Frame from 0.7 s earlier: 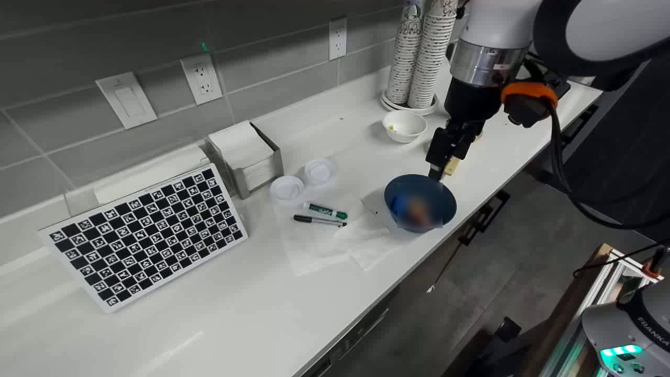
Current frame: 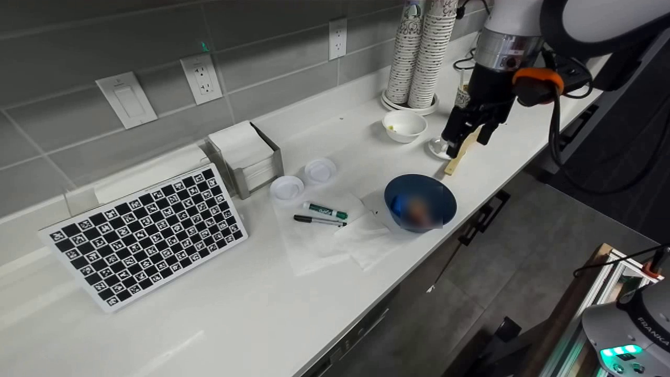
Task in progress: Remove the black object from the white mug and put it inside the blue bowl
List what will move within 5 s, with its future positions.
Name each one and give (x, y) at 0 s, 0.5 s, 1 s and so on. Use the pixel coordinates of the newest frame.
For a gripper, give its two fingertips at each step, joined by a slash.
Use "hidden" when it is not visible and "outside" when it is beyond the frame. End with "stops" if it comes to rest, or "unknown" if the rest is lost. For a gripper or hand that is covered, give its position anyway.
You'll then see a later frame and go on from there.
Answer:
black round object: (451, 134) (451, 134) (451, 134) (451, 134) (451, 134) (450, 134) (449, 133) (450, 129) (448, 126) (423, 143) (398, 160)
gripper: (480, 142)/(452, 155) (531, 107)/(498, 113) (521, 106)/(489, 111) (491, 121)/(462, 123) (476, 126)/(449, 127) (466, 128)/(442, 129) (456, 130)/(444, 131) (452, 128)/(446, 128) (455, 118)/(449, 118) (427, 115)/(422, 117) (400, 157)/(397, 159)

